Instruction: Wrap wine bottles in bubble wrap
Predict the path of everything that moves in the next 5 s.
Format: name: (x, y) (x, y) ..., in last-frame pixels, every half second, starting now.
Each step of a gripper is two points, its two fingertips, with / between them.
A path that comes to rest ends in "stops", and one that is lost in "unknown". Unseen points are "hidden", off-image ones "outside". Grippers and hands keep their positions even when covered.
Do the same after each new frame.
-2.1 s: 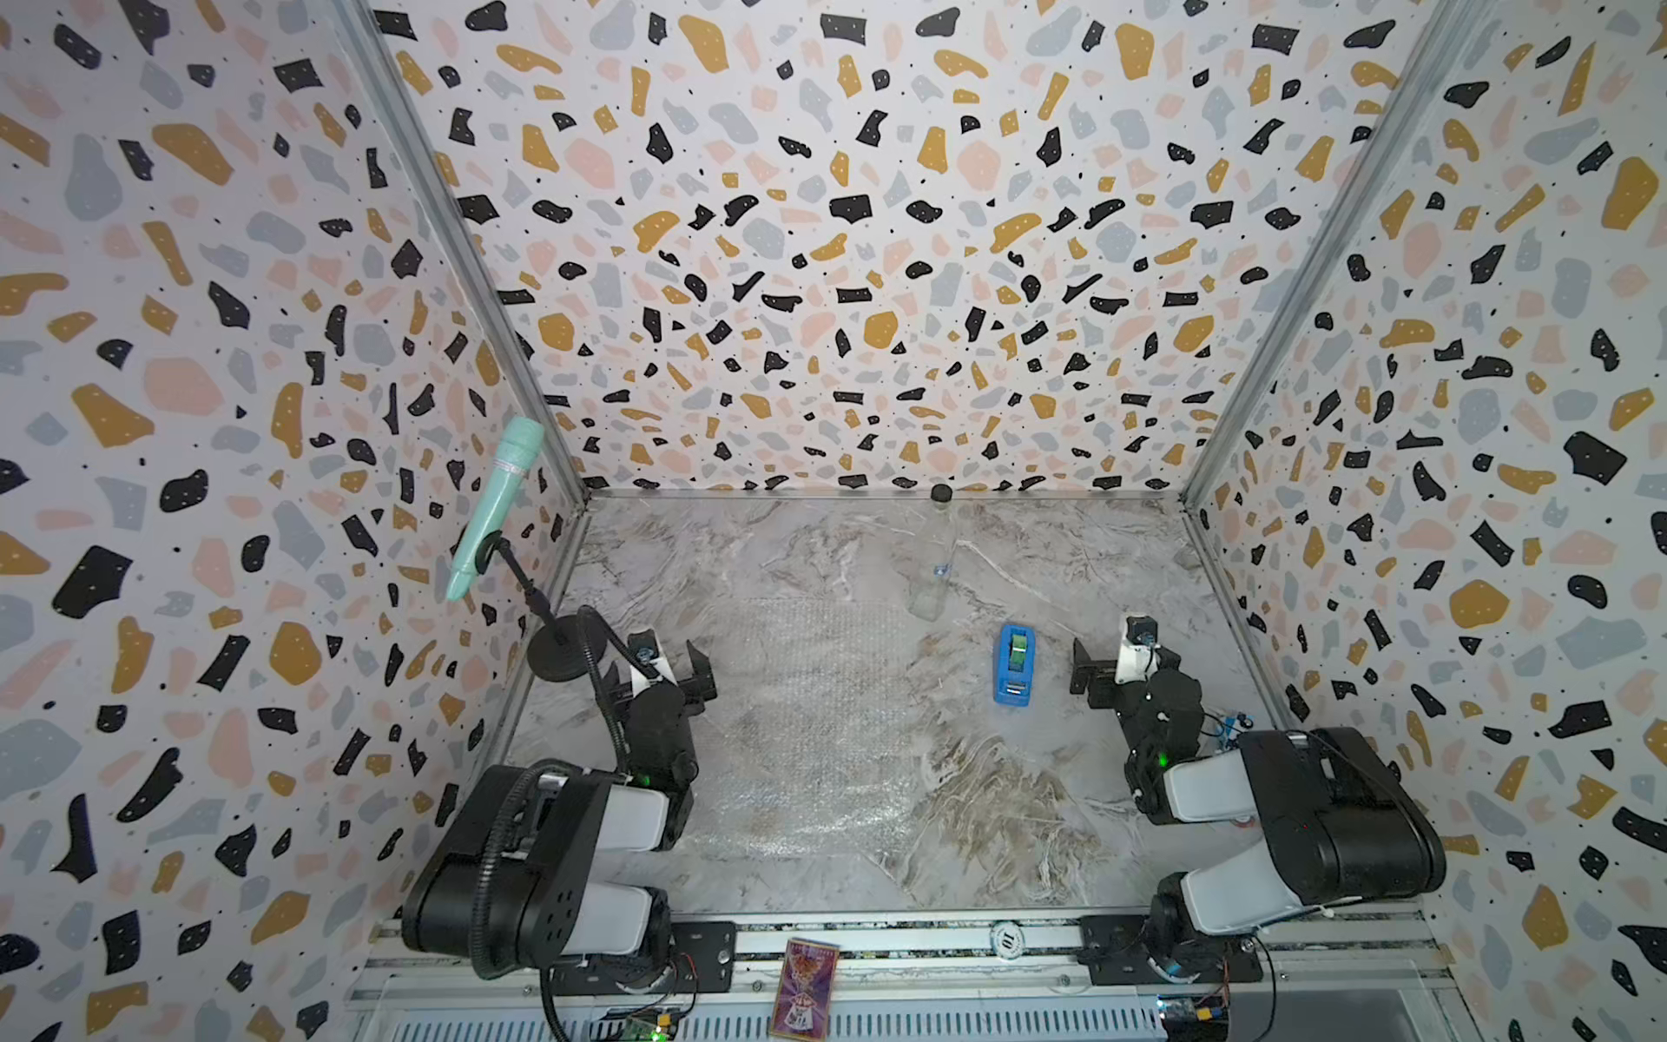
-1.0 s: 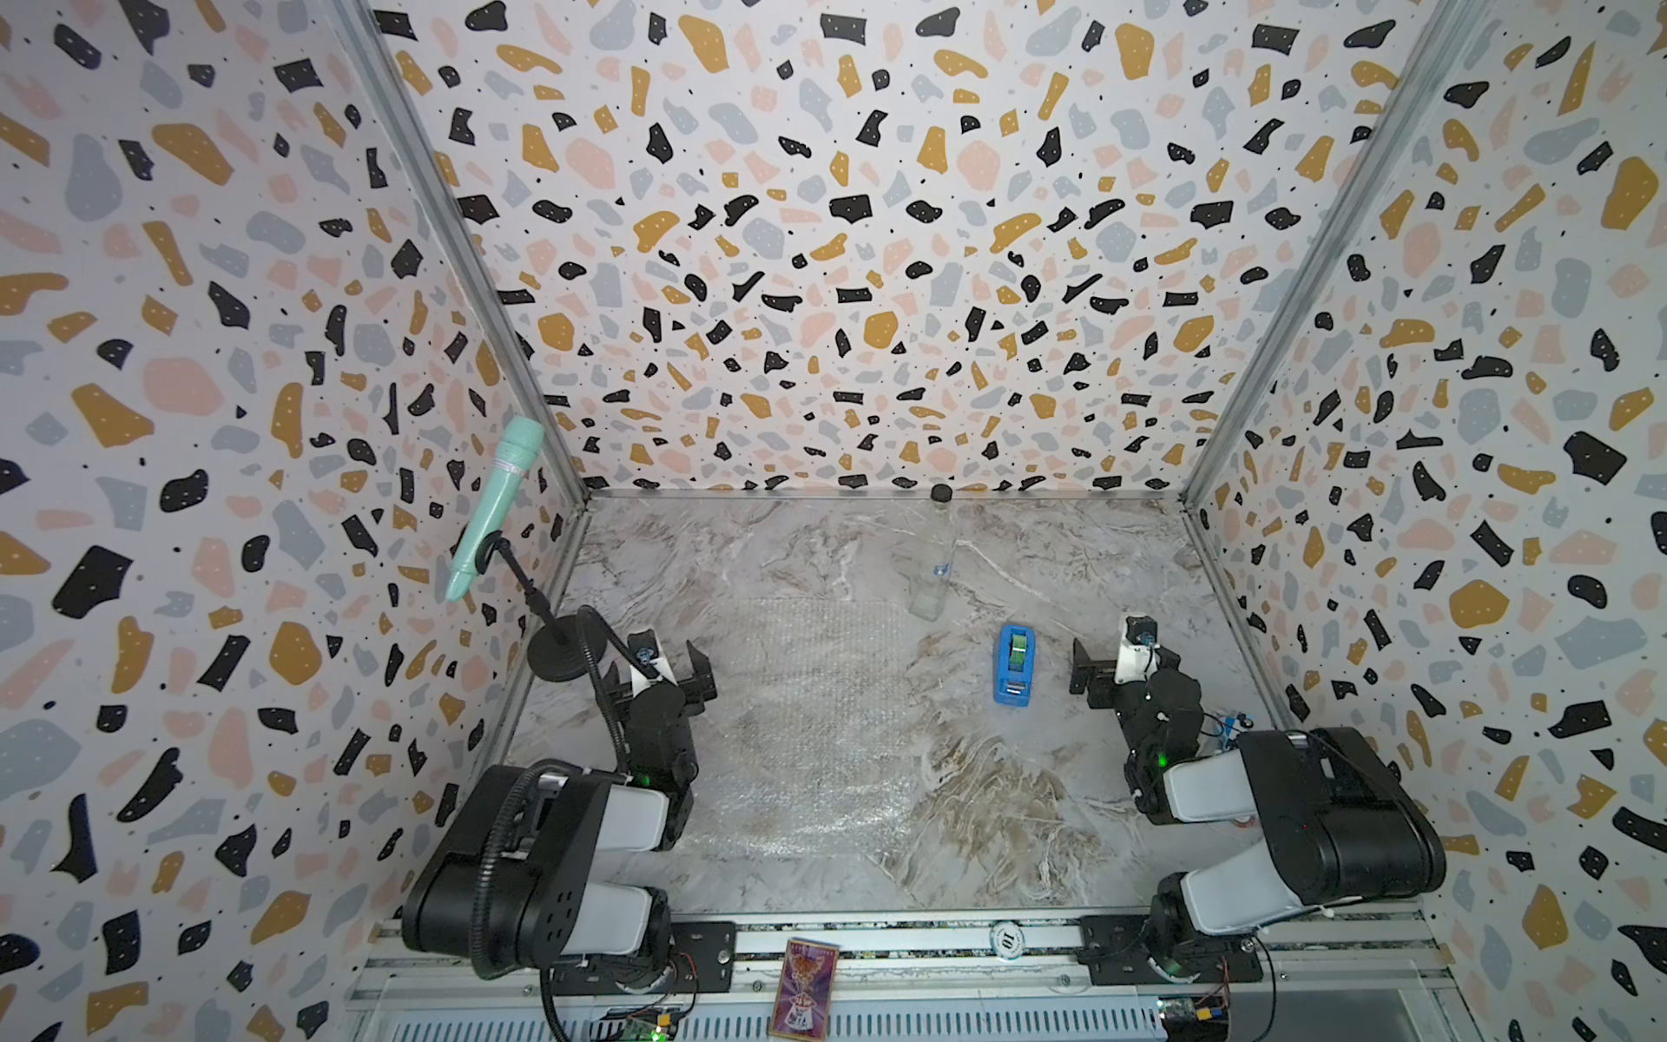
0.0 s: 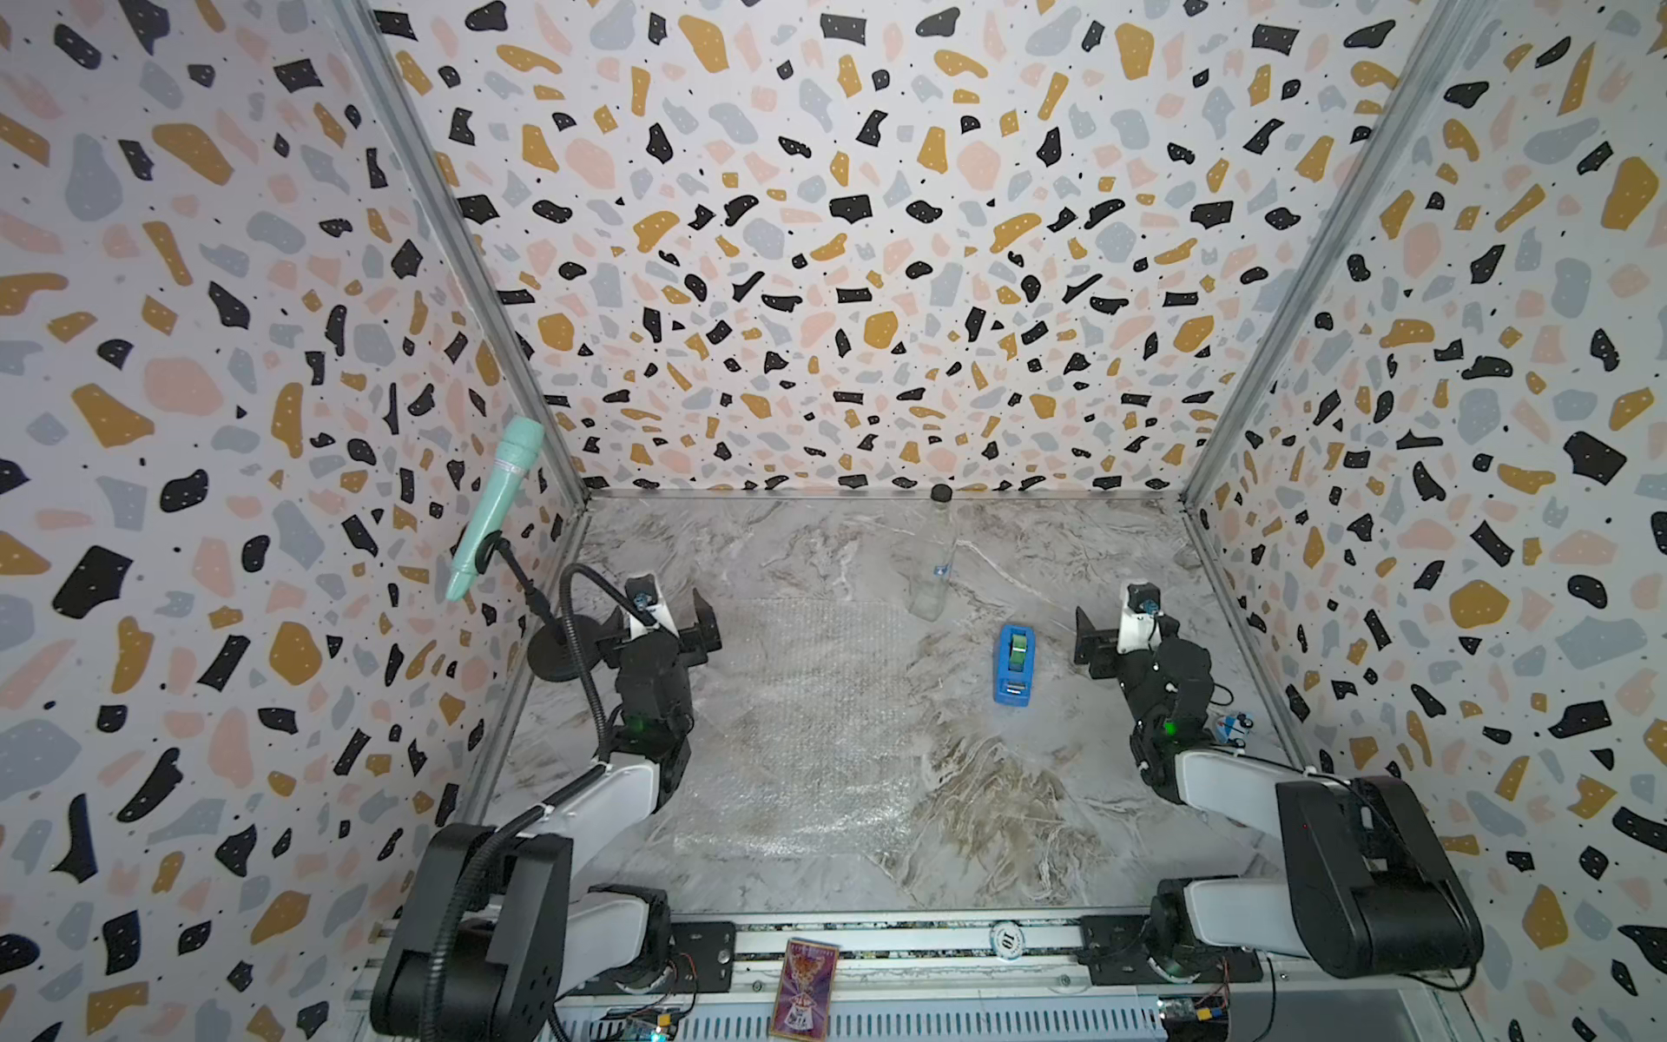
clear glass wine bottle: (933, 557) (933, 557) (933, 557) (932, 556) (917, 551) (840, 578) (772, 713) (771, 752) (785, 751) stops
left gripper: (620, 604)/(698, 591) (784, 570)/(831, 568) (797, 572)/(844, 570) (796, 575)/(843, 573) (785, 577)/(824, 582) (729, 607)/(738, 648) (666, 648)/(685, 686) (653, 655)/(676, 691) (652, 658)/(675, 692) (660, 653)/(682, 690) (728, 632)/(734, 673)
right gripper: (1078, 612)/(1156, 615) (948, 599)/(985, 643) (928, 584)/(964, 623) (919, 572)/(955, 606) (905, 569)/(942, 599) (832, 608)/(877, 629) (764, 737)/(813, 741) (758, 776)/(810, 776) (768, 776)/(818, 776) (783, 785)/(835, 785) (860, 847)/(912, 844)

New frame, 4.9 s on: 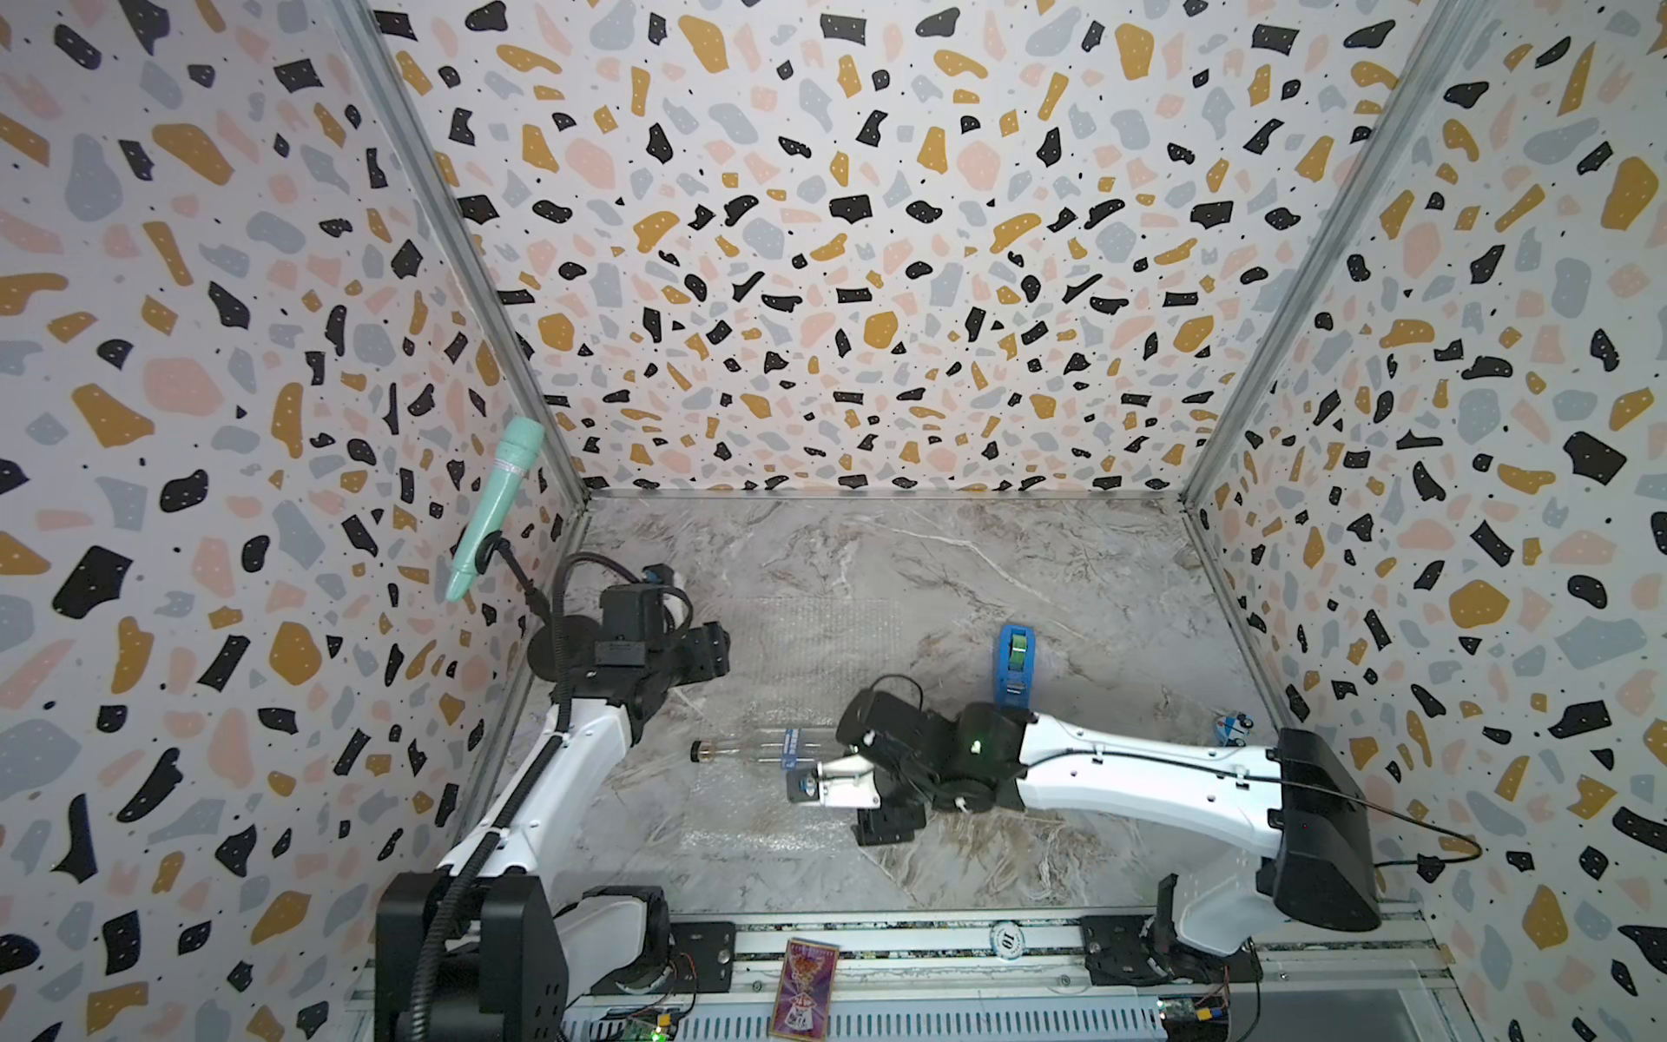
bubble wrap sheet: (802, 719) (802, 719) (802, 719) (805, 704) (810, 687) stops
left gripper: (719, 628)/(727, 669) (784, 656)/(784, 698) (793, 656)/(779, 700) (791, 678)/(761, 730) (798, 718)/(760, 772) (818, 749)/(775, 796) (822, 753)/(784, 789) (827, 738)/(793, 772) (831, 723)/(797, 756) (833, 714)/(797, 748) (838, 707)/(802, 738)
right gripper: (860, 841)/(912, 839) (862, 880)/(917, 880) (865, 869)/(914, 869) (869, 827)/(914, 834) (874, 781)/(917, 797) (864, 745)/(916, 776) (860, 740)/(914, 771) (869, 727)/(913, 769) (885, 717)/(912, 786) (873, 724)/(893, 815) (852, 706)/(870, 795)

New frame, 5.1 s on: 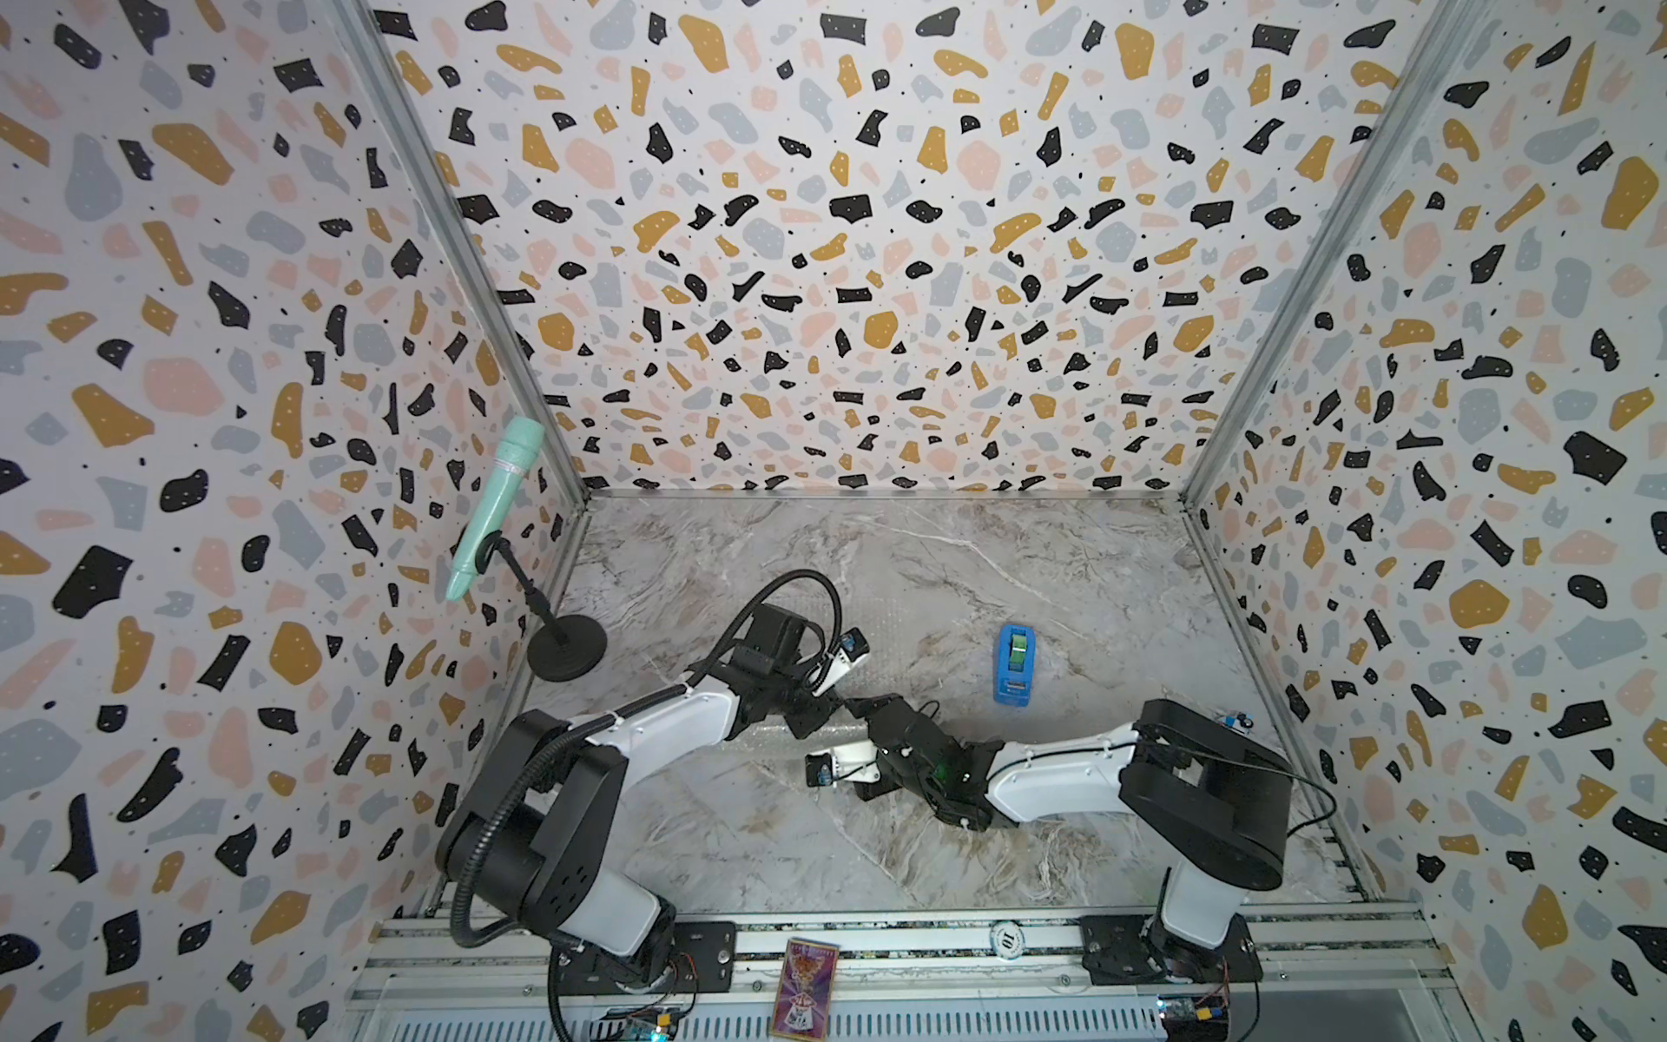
clear glass wine bottle: (800, 748) (801, 746) (807, 741) (812, 733) (813, 732) (813, 732) (813, 732) (817, 736) (822, 741) (829, 743) (835, 734)
left gripper: (839, 706)/(802, 737) (837, 698)/(801, 730) (832, 687)/(795, 720) (799, 692)/(763, 735) (809, 690)/(805, 754) (828, 702)/(833, 758) (844, 711)/(852, 761) (848, 708)/(857, 759) (850, 706)/(860, 760) (850, 712)/(862, 763) (825, 742)/(862, 750)
right gripper: (849, 703)/(867, 792) (845, 705)/(864, 782) (860, 704)/(872, 765) (878, 703)/(870, 747) (885, 701)/(867, 744) (881, 701)/(865, 749) (878, 701)/(865, 750) (885, 695)/(872, 742) (895, 685)/(880, 728) (924, 658)/(908, 696) (988, 626)/(1004, 674)

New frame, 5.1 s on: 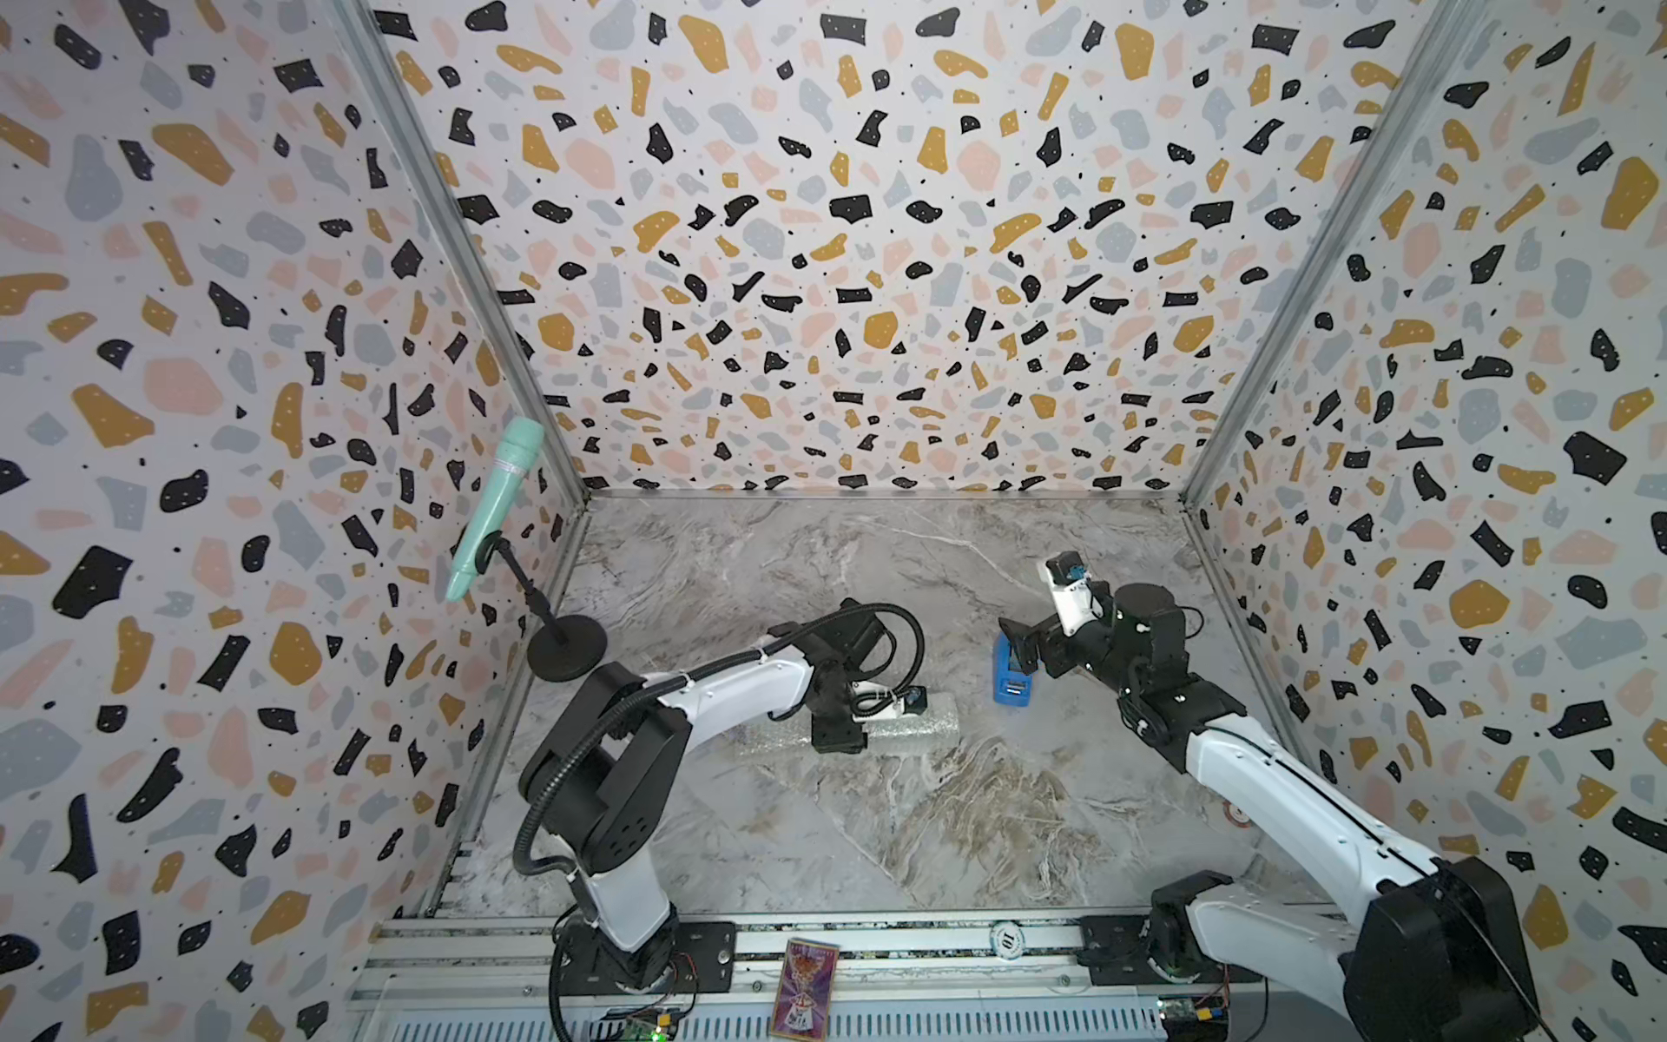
left gripper: (820, 748)/(862, 748) (820, 755)/(865, 753) (810, 745)/(854, 748) (811, 739)/(855, 745) (813, 734)/(858, 742) (815, 731)/(859, 739) (813, 728)/(855, 735) (810, 725)/(853, 728) (799, 721)/(841, 709) (770, 708)/(806, 674) (762, 675)/(787, 709)
right gripper: (1000, 620)/(1024, 669) (972, 636)/(953, 732) (935, 685)/(951, 795) (902, 718)/(931, 822) (895, 712)/(920, 810) (889, 694)/(900, 785) (882, 692)/(894, 780) (882, 696)/(892, 775) (879, 698)/(888, 767) (871, 698)/(881, 759) (874, 701)/(874, 757)

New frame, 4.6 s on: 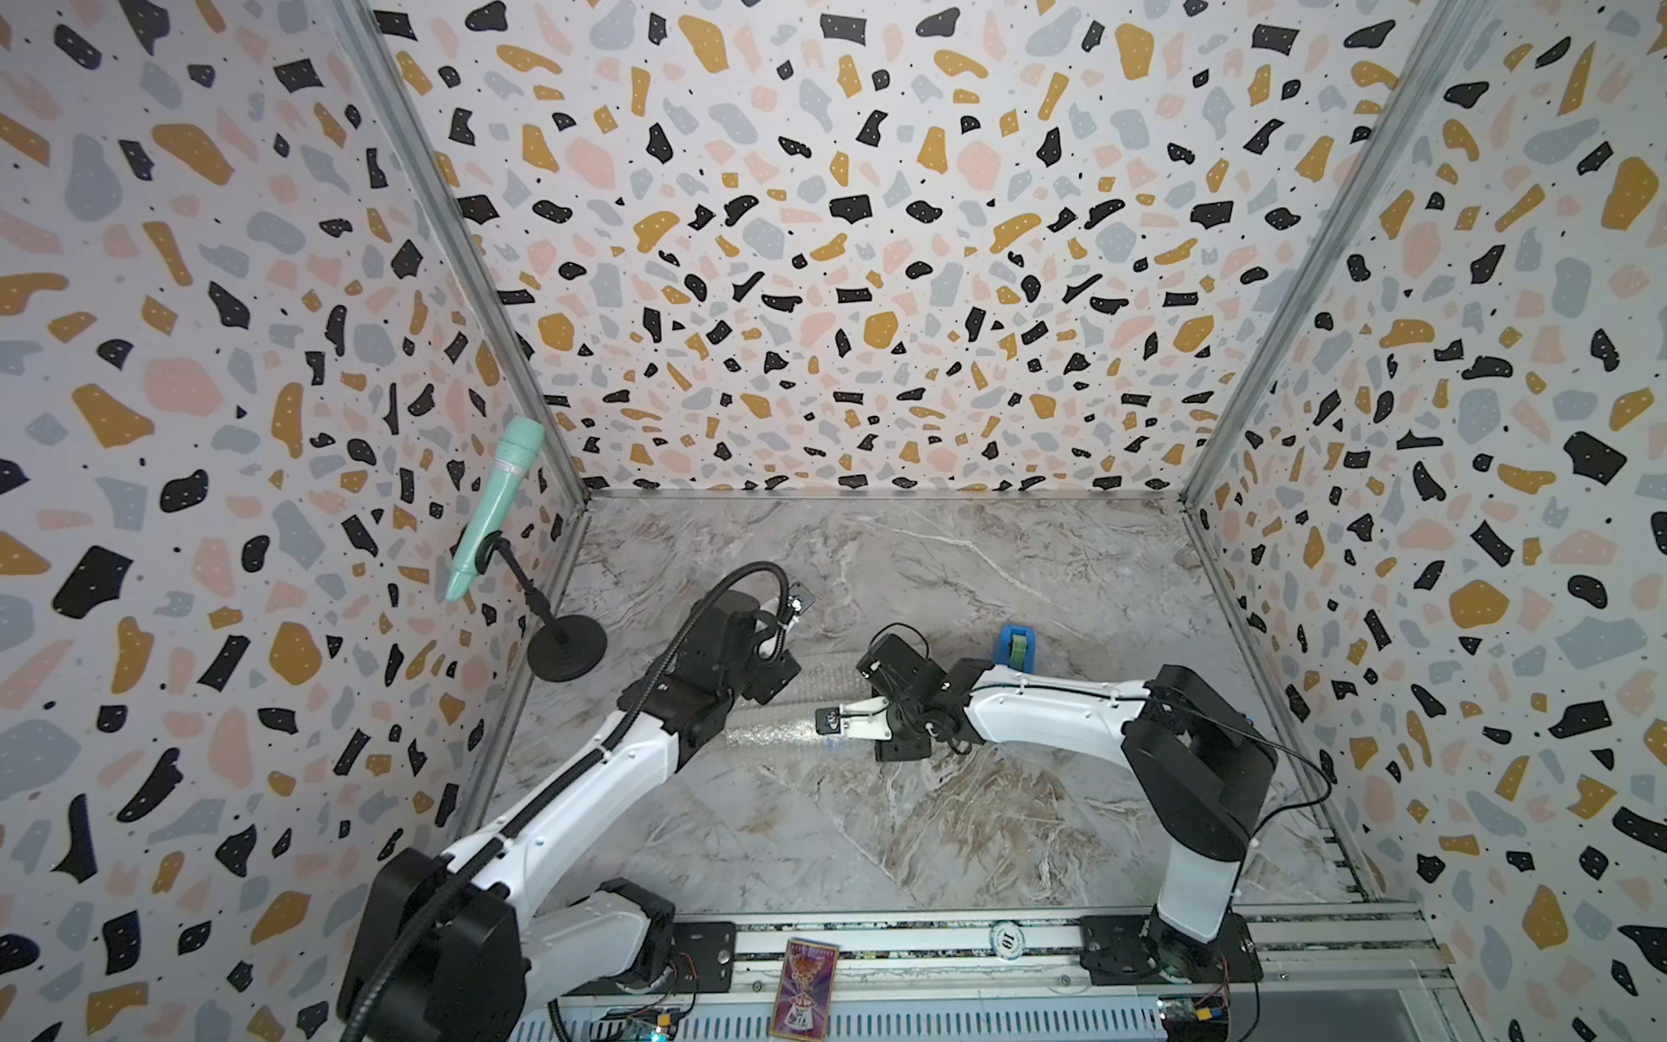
left gripper: (763, 703)/(797, 667) (761, 668)/(784, 719) (771, 691)/(804, 724) (790, 715)/(831, 712) (801, 712)/(843, 708) (808, 714)/(848, 709) (812, 718)/(851, 713) (817, 721)/(856, 716) (820, 722)/(862, 716) (825, 719)/(867, 724) (833, 730)/(867, 743)
right gripper: (870, 698)/(880, 758) (876, 702)/(873, 756) (875, 703)/(864, 755) (871, 702)/(858, 754) (870, 701)/(858, 751) (872, 701)/(861, 750) (873, 701)/(864, 750) (877, 701)/(869, 750) (885, 698)/(877, 743) (895, 681)/(880, 723) (924, 642)/(906, 677)

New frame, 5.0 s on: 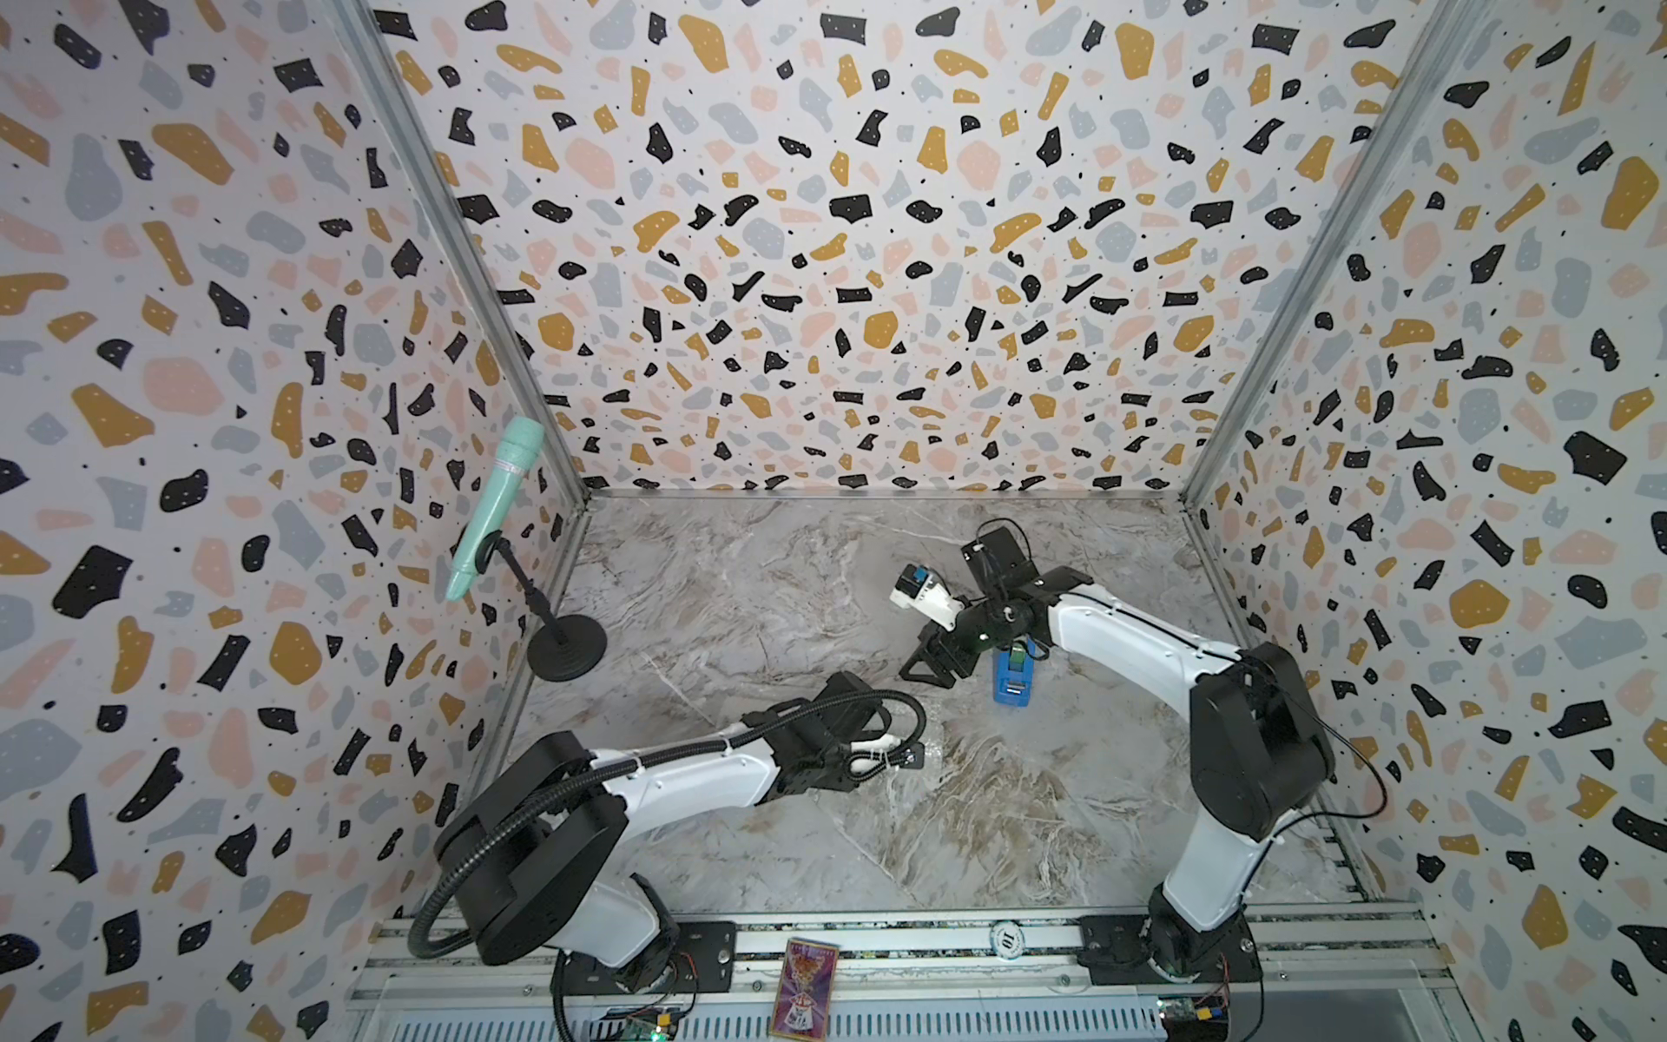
clear glass wine bottle: (828, 745) (830, 741) (830, 736) (827, 731) (826, 729) (826, 729) (826, 729) (822, 724) (819, 708) (818, 698) (818, 680)
bubble wrap sheet: (828, 737) (830, 734) (830, 731) (827, 729) (826, 727) (826, 727) (826, 727) (822, 721) (819, 707) (818, 698) (818, 680)
left gripper: (833, 729)/(867, 742) (826, 738)/(864, 748) (821, 744)/(862, 753) (824, 738)/(863, 753) (826, 733)/(865, 752) (825, 728)/(864, 748) (823, 724)/(862, 743) (814, 713)/(853, 718) (797, 681)/(836, 659) (778, 668)/(793, 628) (783, 697)/(785, 657)
right gripper: (922, 643)/(901, 677) (958, 627)/(970, 671) (975, 629)/(1000, 691) (934, 683)/(942, 775) (897, 715)/(923, 816) (883, 706)/(903, 799) (868, 706)/(887, 787) (858, 705)/(877, 773) (861, 687)/(859, 745) (849, 688)/(843, 741) (834, 694)/(837, 742)

